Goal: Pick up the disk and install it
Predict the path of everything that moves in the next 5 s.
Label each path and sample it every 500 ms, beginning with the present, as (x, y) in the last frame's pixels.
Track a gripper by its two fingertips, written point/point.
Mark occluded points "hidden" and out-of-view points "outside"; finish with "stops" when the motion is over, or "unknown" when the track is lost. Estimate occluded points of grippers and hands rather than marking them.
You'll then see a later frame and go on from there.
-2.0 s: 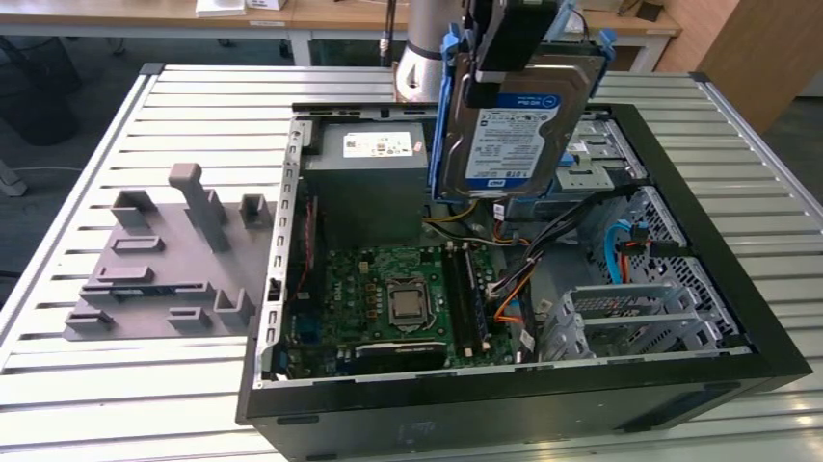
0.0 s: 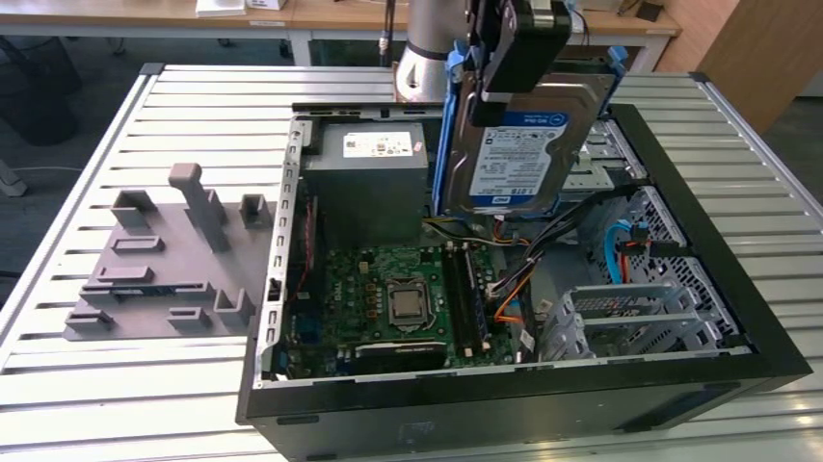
hard disk in blue caddy: (523, 139) (530, 144) (536, 149) (542, 154) (546, 162) (549, 169) (553, 177) (557, 183) (562, 189) (567, 195) (573, 202)
gripper: (479, 99)/(485, 121) (481, 105)/(487, 128) (492, 108)/(499, 131) (498, 113)/(505, 136) (501, 122)/(508, 146) (503, 131)/(511, 156) (506, 139)/(514, 165) (517, 141)/(525, 167) (521, 145)/(530, 172) (524, 154)/(534, 181) (528, 162)/(537, 190)

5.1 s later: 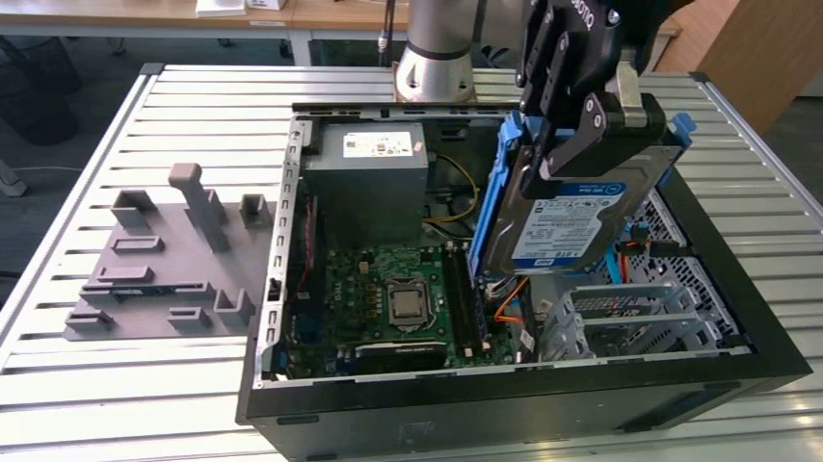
hard disk in blue caddy: (574, 203) (581, 205) (588, 208) (599, 210) (613, 210) (615, 211) (617, 213) (623, 220) (630, 224) stops
gripper: (528, 163)/(538, 192) (531, 168)/(540, 197) (537, 170)/(547, 199) (555, 171)/(566, 199) (572, 172)/(583, 200) (573, 172)/(585, 201) (574, 175)/(586, 203) (578, 182)/(590, 211) (586, 185)/(599, 215) stops

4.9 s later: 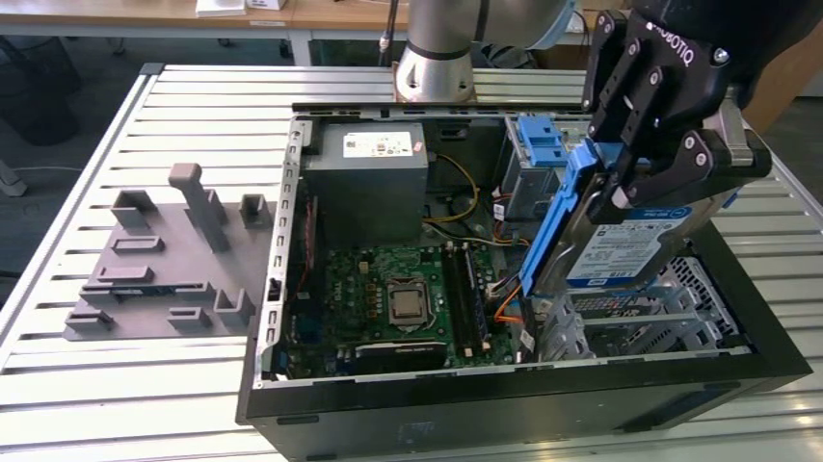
hard disk in blue caddy: (634, 225) (637, 226) (641, 227) (647, 228) (653, 228) (659, 228) (664, 229) (665, 230) stops
gripper: (590, 185)/(603, 215) (591, 186)/(604, 216) (597, 188)/(611, 219) (607, 189)/(622, 219) (617, 190)/(632, 220) (623, 190)/(638, 220) (623, 191)/(638, 220) (625, 192)/(640, 222) stops

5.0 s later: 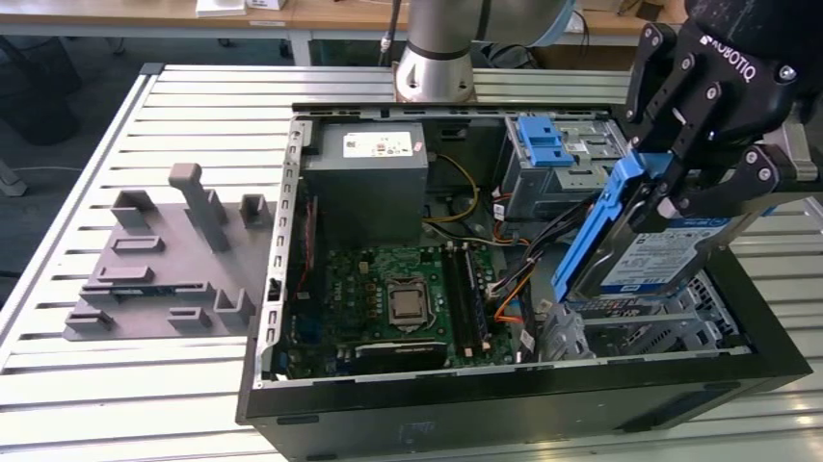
hard disk in blue caddy: (670, 231) (680, 232) (688, 233) (692, 236) (696, 238) (696, 240) (695, 243) (694, 244) (692, 246) stops
gripper: (629, 193)/(645, 223) (643, 194)/(659, 224) (649, 196)/(665, 225) (655, 198)/(672, 228) (659, 200)/(676, 230) (659, 203)/(676, 233) (658, 207)/(675, 236) (657, 209)/(674, 238) (656, 210)/(672, 240) stops

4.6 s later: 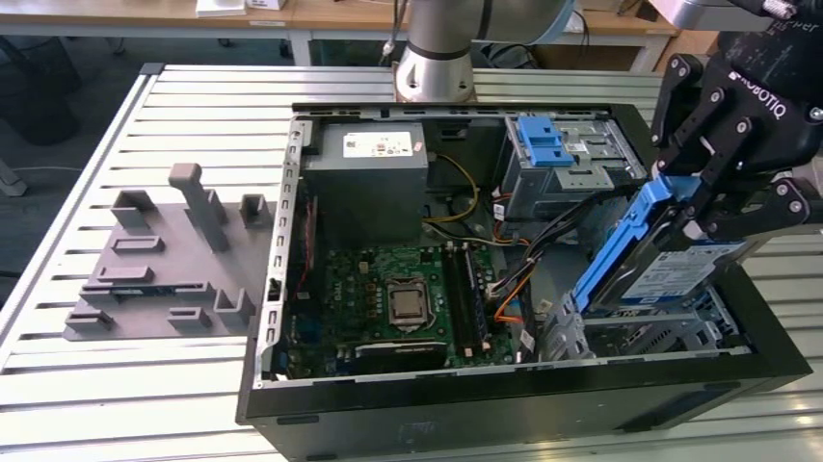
hard disk in blue caddy: (691, 248) (688, 249) (686, 251) (684, 253) (682, 255) (681, 256) (679, 257) (677, 259) (675, 260) stops
gripper: (654, 212)/(671, 242) (652, 214)/(669, 244) (650, 217)/(667, 246) (648, 220)/(664, 249) (646, 223)/(662, 252) (645, 225)/(660, 254) (643, 227)/(659, 256) (642, 229)/(657, 258) (640, 231)/(655, 260) stops

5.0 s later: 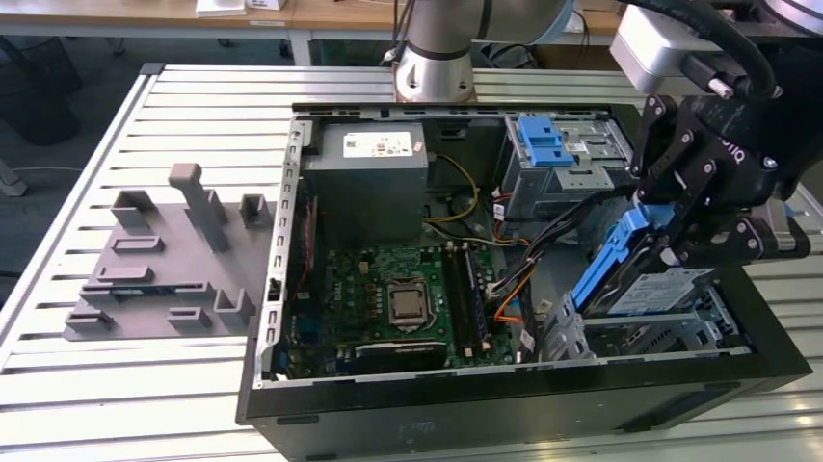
hard disk in blue caddy: (671, 263) (670, 264) (670, 265) (669, 266) (667, 268) (664, 271) (661, 273) (651, 284) (629, 307) (612, 326) (612, 326)
gripper: (637, 236)/(651, 265) (636, 237)/(650, 266) (636, 238)/(650, 267) (635, 239)/(649, 268) (632, 243)/(646, 271) (629, 247)/(643, 275) (627, 251)/(640, 279) (625, 253)/(638, 281) (623, 249)/(640, 285) (624, 250)/(640, 284) (628, 261)/(634, 273)

